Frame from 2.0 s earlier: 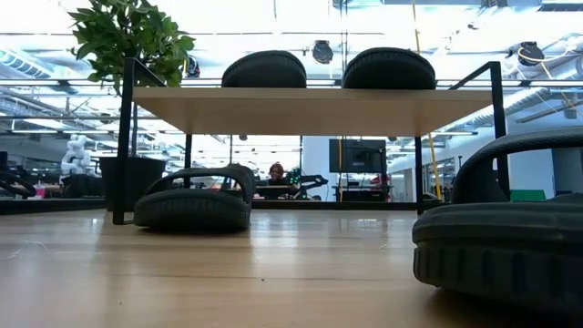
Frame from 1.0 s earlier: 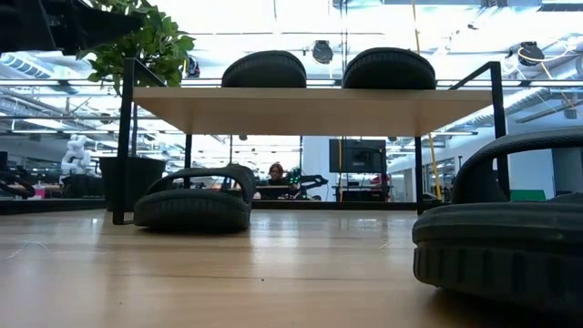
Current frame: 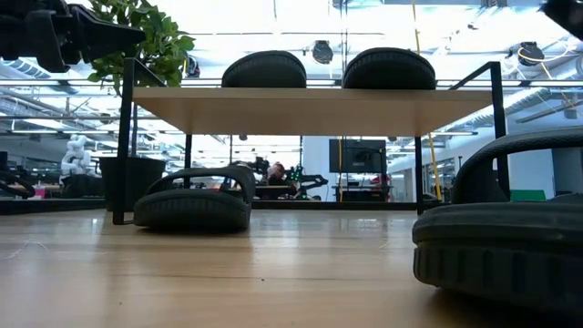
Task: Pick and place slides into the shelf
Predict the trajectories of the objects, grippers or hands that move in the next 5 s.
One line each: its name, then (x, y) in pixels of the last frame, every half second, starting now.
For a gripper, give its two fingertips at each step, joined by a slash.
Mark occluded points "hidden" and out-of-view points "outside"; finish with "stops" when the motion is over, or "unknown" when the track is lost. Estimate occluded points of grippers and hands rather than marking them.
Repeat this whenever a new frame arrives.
black slide sandal: (528, 221) (528, 221) (528, 221) (524, 220) (504, 214) (496, 221) (487, 228) (472, 219) (424, 221) (396, 225) (369, 228)
right gripper: (541, 7)/(545, 11) outside outside outside outside outside outside (552, 94)/(501, 145) (496, 135)/(437, 178) (494, 128)/(430, 155) (492, 120)/(424, 132)

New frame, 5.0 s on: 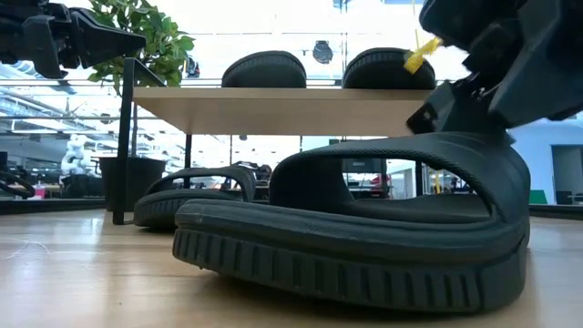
black slide sandal: (369, 228) (369, 228) (369, 228) (370, 227) (369, 222) (435, 223) (435, 223) (435, 223) (424, 220) (391, 214) (367, 210)
left gripper: (146, 40)/(144, 44) (146, 40)/(144, 44) (147, 43)/(145, 46) (150, 50)/(149, 54) stops
right gripper: (492, 120)/(424, 132) (482, 47)/(436, 74) (463, 60)/(416, 88) (446, 134)/(426, 125) (444, 211)/(454, 146) (510, 175)/(508, 109) (564, 125)/(499, 79) (564, 198)/(501, 145) (500, 245)/(464, 161) (460, 263)/(455, 172) (424, 269)/(440, 193)

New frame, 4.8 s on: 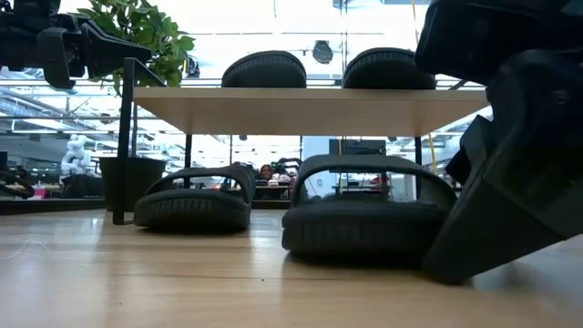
black slide sandal: (372, 210) (361, 208) (359, 208) stops
left gripper: (151, 52)/(149, 56) (151, 52)/(149, 56) (151, 52)/(149, 56) (151, 52)/(149, 56) (151, 52)/(149, 56) (151, 53)/(149, 56) (151, 55)/(149, 59) (145, 28)/(143, 32) (142, 25)/(140, 29) (140, 42)/(138, 46) (137, 59)/(136, 63)
right gripper: (435, 273)/(449, 178) (407, 262)/(426, 216) (366, 218)/(379, 201) (350, 202)/(358, 198) (365, 227)/(372, 220) (364, 210)/(370, 205) (363, 167)/(369, 163) outside outside outside outside

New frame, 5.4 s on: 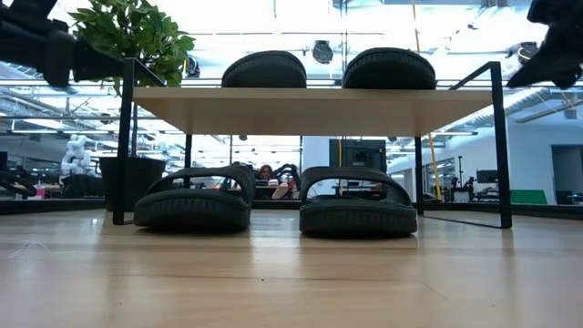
black slide sandal: (264, 71) (264, 71) (266, 70) (264, 66) (259, 60) (254, 55) (256, 56) (257, 58) stops
black slide sandal: (389, 70) (389, 70) (390, 69) (391, 66) (391, 61) stops
left gripper: (133, 67)/(131, 70) (130, 84)/(128, 87) (132, 79)/(130, 83) (127, 76)/(125, 80) (120, 71)/(128, 80) (111, 67)/(126, 77) (116, 68)/(128, 79) (120, 72)/(127, 82) (122, 81)/(123, 88) (126, 113)/(124, 118) (126, 90)/(123, 94)
right gripper: (507, 84)/(510, 86) (499, 96)/(503, 98) (486, 89)/(492, 92) (479, 81)/(485, 84) (476, 75)/(482, 78) (482, 69)/(487, 73) (480, 77)/(486, 80) (486, 80)/(491, 83) (487, 95)/(492, 98) (485, 86)/(489, 89) (487, 45)/(491, 47)

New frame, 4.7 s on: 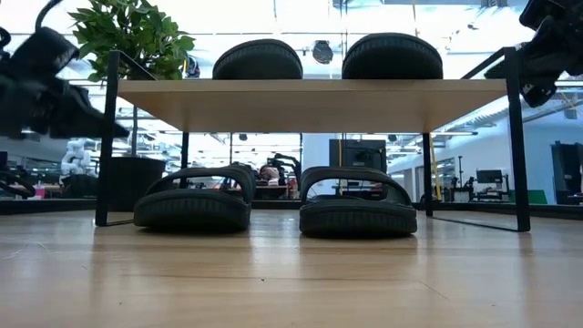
left gripper: (128, 131)/(126, 135) (125, 65)/(123, 69) (134, 23)/(131, 26) (141, 28)/(138, 32) (147, 34)/(144, 38) (154, 39)/(150, 44) (150, 55)/(146, 60) (146, 70)/(143, 74) (145, 77)/(141, 82) (144, 81)/(140, 86) (143, 84)/(139, 88)
right gripper: (484, 74)/(488, 77) (488, 27)/(492, 30) (488, 12)/(492, 15) (479, 9)/(483, 13) (470, 7)/(474, 11) (461, 5)/(465, 9) (466, 25)/(470, 29) (468, 42)/(471, 46) (464, 50)/(468, 53) (468, 56)/(472, 60) (469, 62)/(473, 66)

